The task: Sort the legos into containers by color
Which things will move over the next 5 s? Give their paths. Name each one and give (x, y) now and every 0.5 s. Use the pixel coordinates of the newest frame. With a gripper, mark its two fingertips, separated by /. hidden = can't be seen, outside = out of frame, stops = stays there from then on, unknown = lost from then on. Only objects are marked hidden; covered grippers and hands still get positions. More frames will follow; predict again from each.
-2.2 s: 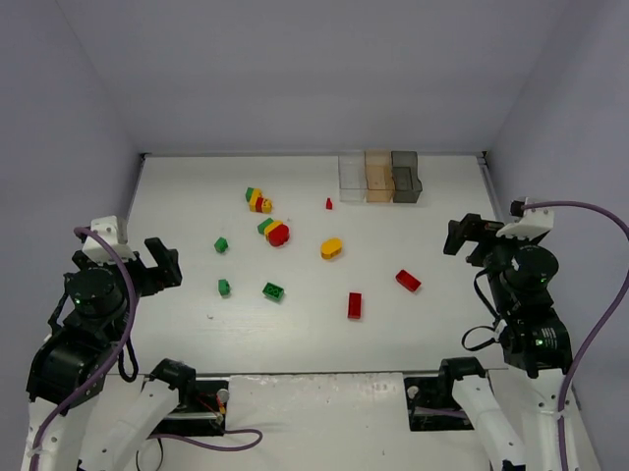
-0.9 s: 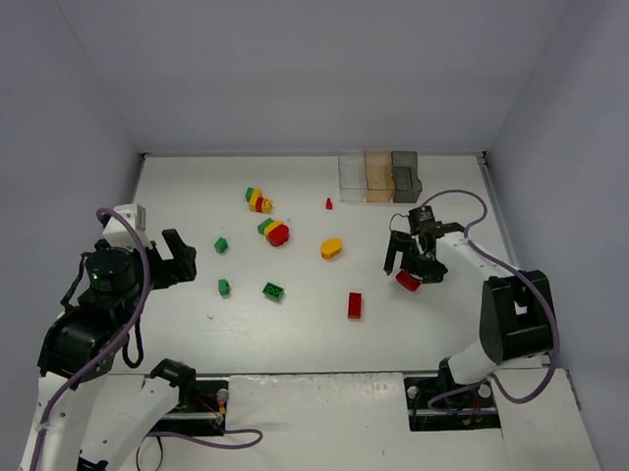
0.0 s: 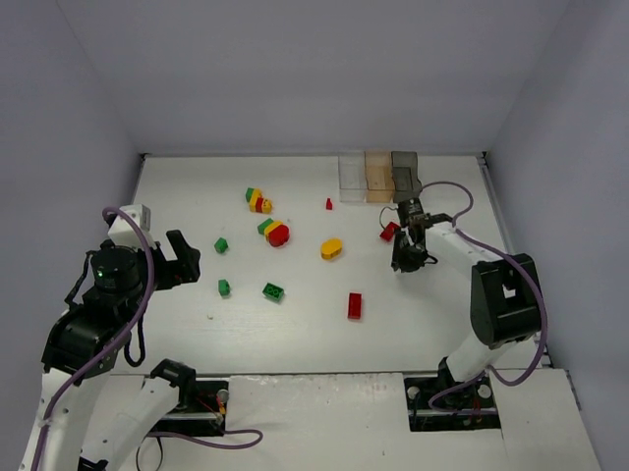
red rectangular brick: (390, 232) (390, 231) (389, 231) (396, 213) (403, 192) (407, 180) (405, 183) stops
robot's left gripper: (161, 255)/(198, 250) (158, 260)/(195, 255) (157, 263)/(194, 258) (156, 264)/(193, 259) (156, 265)/(193, 259) (156, 268)/(193, 262) (156, 270)/(193, 264) (159, 270)/(196, 265) (167, 273)/(203, 269) (171, 273)/(207, 270) (174, 271)/(210, 268)
robot's right gripper: (397, 270)/(401, 271) (376, 231)/(403, 237) (380, 229)/(396, 235) (388, 223)/(395, 225) (407, 166)/(415, 167) (400, 178)/(412, 178) (394, 173)/(419, 175) (348, 253)/(377, 256) (324, 309)/(353, 311) (329, 302)/(354, 306) (345, 295)/(369, 301)

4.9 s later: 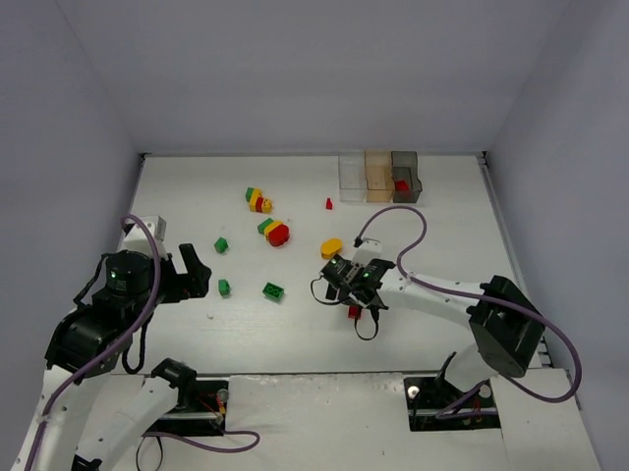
long red brick: (355, 307) (373, 266) (394, 219) (416, 171) (408, 173) (402, 173) stops
robot's left gripper: (174, 272)/(209, 269) (176, 270)/(211, 267) (175, 273)/(211, 271) (181, 267)/(216, 264) (191, 260)/(225, 257) (192, 260)/(226, 256) (188, 264)/(222, 258) (184, 271)/(218, 264) (187, 273)/(220, 266) (187, 275)/(220, 267) (192, 271)/(225, 264)
robot's right gripper: (341, 294)/(366, 300) (352, 303)/(361, 305) (366, 234)/(375, 235) (413, 165)/(421, 165) (408, 169)/(416, 168) (400, 167)/(416, 166) (340, 182)/(350, 181) (328, 201)/(338, 201) (326, 203)/(336, 202) (327, 202)/(329, 202) (344, 163)/(347, 163)

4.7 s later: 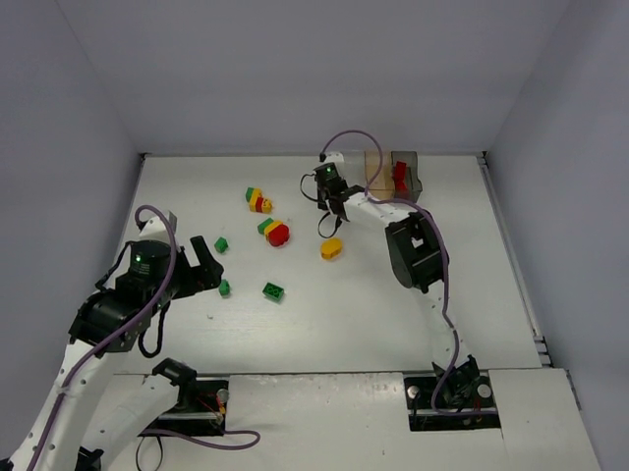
yellow oval brick: (331, 248) (331, 248) (331, 248) (331, 248) (331, 248) (331, 248) (333, 247) (353, 213) (366, 191) (377, 172) (374, 171)
robot's left gripper: (188, 275)/(221, 267) (195, 269)/(228, 261) (201, 263)/(234, 256) (200, 263)/(232, 256) (200, 267)/(233, 261) (192, 279)/(224, 274) (189, 284)/(222, 279) (195, 279)/(227, 272) (199, 274)/(231, 265) stops
robot's right gripper: (327, 201)/(329, 201) (381, 143)/(384, 143) (408, 167)/(410, 167) (395, 178)/(412, 178) (345, 203)/(370, 208) (325, 248)/(348, 255) (332, 247)/(345, 251) (370, 183)/(384, 183) (379, 166)/(391, 165) (369, 173)/(391, 170) (333, 196)/(356, 187)

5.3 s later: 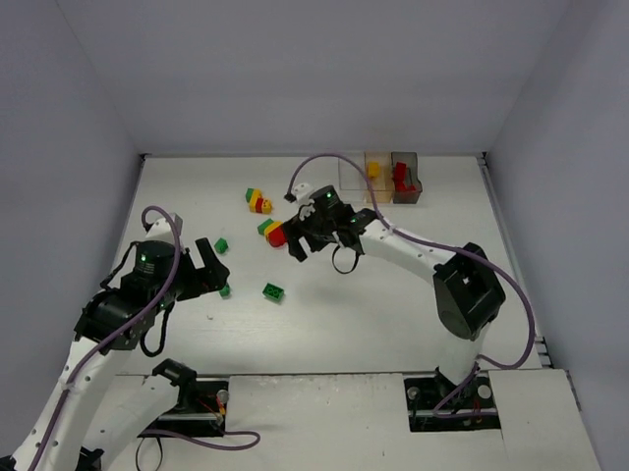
green rectangular brick: (273, 291) (273, 291) hidden hidden hidden (352, 181) (352, 181) (352, 181) (352, 181) (352, 181) hidden
narrow green brick: (224, 287) (224, 287) (224, 287) (224, 287) (224, 287) (224, 287) (224, 287) (224, 287) (226, 283) (244, 248) (264, 220)
robot's left gripper: (194, 277)/(226, 270) (188, 284)/(221, 277) (187, 285)/(220, 279) (186, 283)/(219, 276) (185, 278)/(219, 269) (197, 277)/(229, 267) (211, 277)/(233, 270) (215, 284)/(230, 280) (221, 286)/(227, 284) (240, 244)/(243, 243) (262, 215)/(264, 213)
robot's right gripper: (293, 251)/(313, 236) (269, 299)/(284, 279) (280, 280)/(286, 274) (337, 174)/(344, 173) (350, 175)/(357, 175) (344, 175)/(359, 175) (361, 183)/(378, 183) (364, 214)/(381, 215) (364, 221)/(381, 222) (339, 230)/(353, 227) (298, 226)/(312, 218)

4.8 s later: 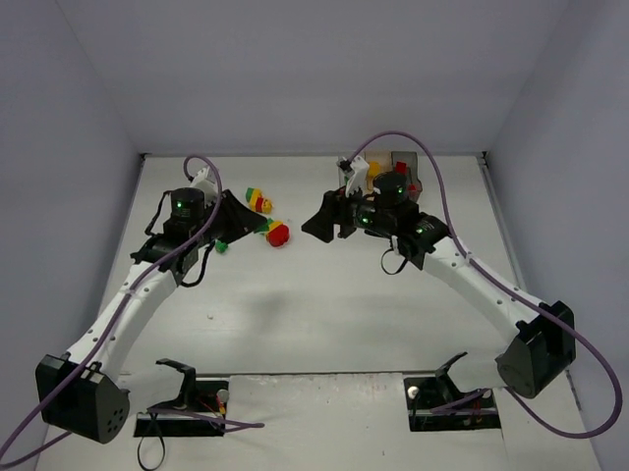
narrow green brick: (261, 226) (271, 208) hidden (275, 204) (282, 195) hidden hidden (347, 195) (347, 195) (347, 195) hidden
small square green brick: (221, 245) (221, 245) (221, 245) (221, 245) (221, 245) (221, 245) (221, 245) (221, 245) (221, 245) (223, 245) (241, 214)
robot's left gripper: (259, 222)/(262, 220) (267, 205)/(269, 202) (270, 203)/(272, 200) (272, 202)/(273, 199) (263, 213)/(274, 194) (208, 227)/(231, 212) (206, 239)/(233, 232) (209, 234)/(232, 232) (216, 242)/(231, 241) (223, 244)/(226, 244) (239, 208)/(242, 206)
robot's right gripper: (305, 226)/(318, 219) (284, 220)/(301, 212) (273, 210)/(291, 203) (271, 211)/(286, 205) (281, 202)/(288, 199) (343, 176)/(351, 176) (344, 181)/(354, 181) (343, 170)/(357, 170) (352, 173)/(367, 172) (355, 195)/(370, 194) (312, 218)/(331, 213)

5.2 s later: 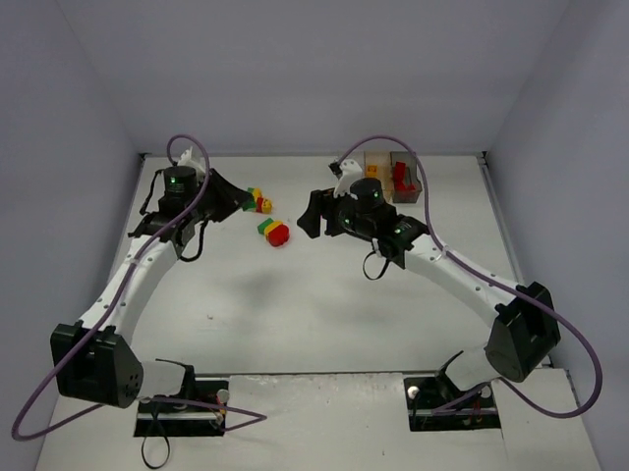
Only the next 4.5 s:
small square green brick: (248, 203) (280, 202) (287, 203) (291, 203) (299, 198) hidden hidden (346, 182) stops
robot's left gripper: (248, 201)/(250, 199) (281, 198)/(283, 196) (285, 199)/(287, 197) (288, 201)/(290, 199) (269, 215)/(285, 200) (219, 232)/(243, 221) (212, 253)/(238, 244) (211, 257)/(237, 250) (209, 265)/(235, 258) (207, 268)/(234, 261)
robot's right gripper: (300, 223)/(320, 217) (278, 224)/(300, 216) (282, 214)/(300, 208) (287, 210)/(295, 208) (303, 204)/(311, 202) (347, 180)/(355, 180) (342, 181)/(357, 181) (299, 206)/(323, 195) (275, 238)/(298, 222) (272, 246)/(290, 231)

